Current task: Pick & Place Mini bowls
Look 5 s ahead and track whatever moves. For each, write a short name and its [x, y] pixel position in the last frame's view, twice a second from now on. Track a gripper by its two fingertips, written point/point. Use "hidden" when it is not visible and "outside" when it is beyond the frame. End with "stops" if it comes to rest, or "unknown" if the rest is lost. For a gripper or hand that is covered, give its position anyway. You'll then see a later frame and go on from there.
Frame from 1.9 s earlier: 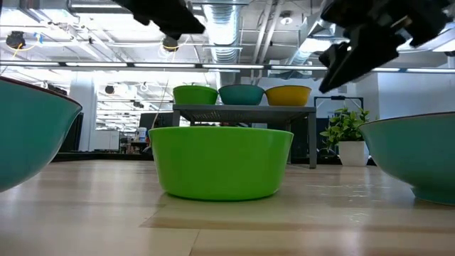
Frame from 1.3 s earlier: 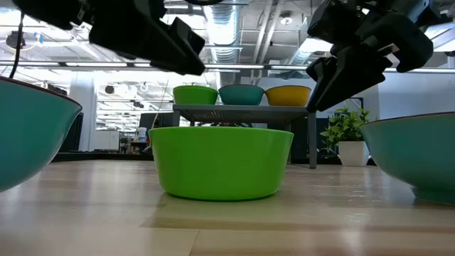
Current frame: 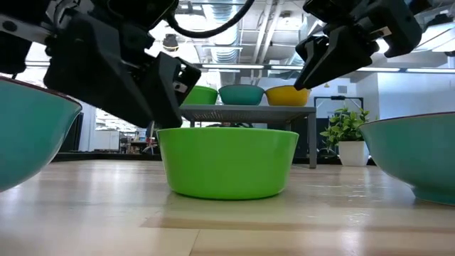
green plastic bowl: [228, 163] [218, 150] [207, 99] [199, 76] [195, 73] [195, 72] [192, 76] [193, 82] [194, 91] stops
robot's left gripper: [174, 128]/[146, 125] [167, 167]/[149, 169] [194, 86]/[193, 86] [193, 38]/[193, 38] [202, 70]/[202, 70] [201, 68]/[201, 68] [197, 74]/[197, 74] [198, 74]/[198, 75] [198, 72]/[199, 74] [209, 42]/[208, 42] [192, 40]/[189, 36]
robot's right gripper: [305, 86]/[296, 88] [305, 86]/[296, 88] [305, 86]/[296, 88] [301, 88]/[293, 89] [300, 89]/[292, 89] [301, 89]/[292, 89] [301, 89]/[293, 89] [301, 89]/[293, 89] [301, 89]/[293, 89] [300, 88]/[294, 90] [351, 77]/[336, 88]

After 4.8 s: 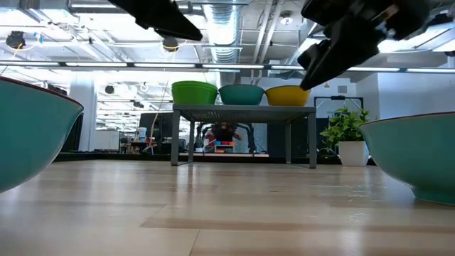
teal ceramic bowl: [437, 156] [437, 156] [431, 156] [425, 156] [416, 129] [407, 101] [365, 68] [244, 40] [242, 59] [242, 75] [240, 85]
robot's left gripper: [200, 38]/[197, 35] [188, 39]/[184, 34] [188, 40]/[184, 35] [188, 40]/[184, 35] [188, 40]/[184, 35] [188, 40]/[184, 35] [188, 40]/[184, 35] [171, 64]/[164, 61] [179, 61]/[174, 58] [189, 50]/[186, 45] [189, 50]/[186, 45]
robot's right gripper: [312, 81]/[303, 87] [406, 95]/[388, 109] [417, 141]/[400, 151] [411, 120]/[393, 133] [392, 117]/[377, 127] [397, 148]/[387, 152] [318, 72]/[317, 73] [247, 38]/[247, 38] [261, 53]/[261, 53] [252, 78]/[252, 78] [251, 81]/[251, 81]

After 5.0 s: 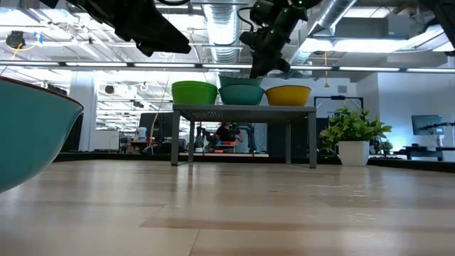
robot's left gripper: [189, 50]/[186, 45] [189, 50]/[186, 45] [189, 50]/[186, 45] [189, 50]/[186, 45] [189, 50]/[186, 45] [189, 50]/[186, 45] [190, 48]/[188, 42] [193, 41]/[191, 34] [194, 40]/[192, 33] [196, 35]/[194, 28] [197, 33]/[195, 26]
robot's right gripper: [251, 81]/[251, 81] [253, 87]/[253, 87] [249, 86]/[252, 88] [250, 69]/[253, 71] [275, 29]/[275, 33] [349, 8]/[347, 14] outside outside outside outside outside

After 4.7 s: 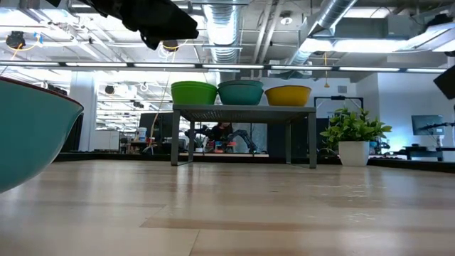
yellow ceramic bowl: hidden hidden [376, 58] [307, 59] [296, 77] [293, 84] [290, 89] stops
robot's right gripper: outside outside [346, 58]/[346, 59] [318, 56]/[319, 56] [307, 82]/[308, 82] [300, 89]/[301, 89] [296, 91]/[298, 92] [296, 86]/[299, 87] stops

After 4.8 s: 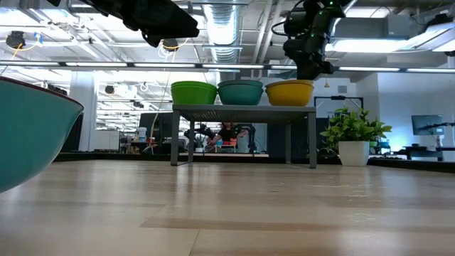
yellow ceramic bowl: hidden hidden hidden hidden hidden hidden [44, 115] [95, 113] [147, 110] [151, 110] [163, 97]
robot's left gripper: [197, 33]/[195, 26] [196, 29]/[193, 22] [122, 91]/[115, 82] [18, 133]/outside outside outside outside [101, 113]/[102, 112] [128, 109]/[128, 109] [131, 109]/[132, 108] [145, 101]/[146, 99]
robot's right gripper: [298, 88]/[301, 90] [296, 75]/[298, 76] [305, 50]/[304, 53] [289, 29]/[286, 34] [255, 81]/[249, 82] [234, 98]/[227, 96] [250, 100]/[234, 96] [214, 72]/[196, 63] [186, 86]/[174, 74] [195, 96]/[182, 85] [194, 97]/[185, 90]

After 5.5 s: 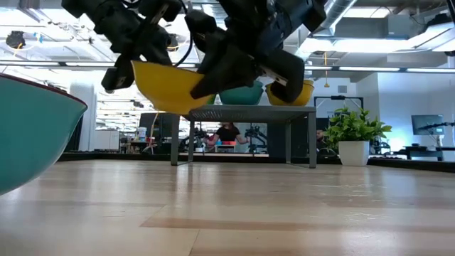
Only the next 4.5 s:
yellow ceramic bowl: [173, 87] [229, 71] [276, 59] [287, 64] [291, 72] [290, 77] [290, 81] stops
robot's left gripper: [168, 88]/[174, 80] [180, 76]/[187, 64] [180, 39]/[183, 27] [183, 42]/[185, 32] [183, 43]/[185, 32] [179, 51]/[182, 41] [179, 51]/[182, 41] [177, 45]/[180, 34] outside outside
robot's right gripper: [192, 96]/[191, 95] [221, 93]/[220, 92] [289, 41]/[288, 41] [292, 50]/[292, 50] [289, 73]/[289, 72] [289, 83]/[289, 82] [289, 82]/[288, 81] [287, 64]/[286, 63] [287, 44]/[285, 46] [303, 26]/[297, 32]

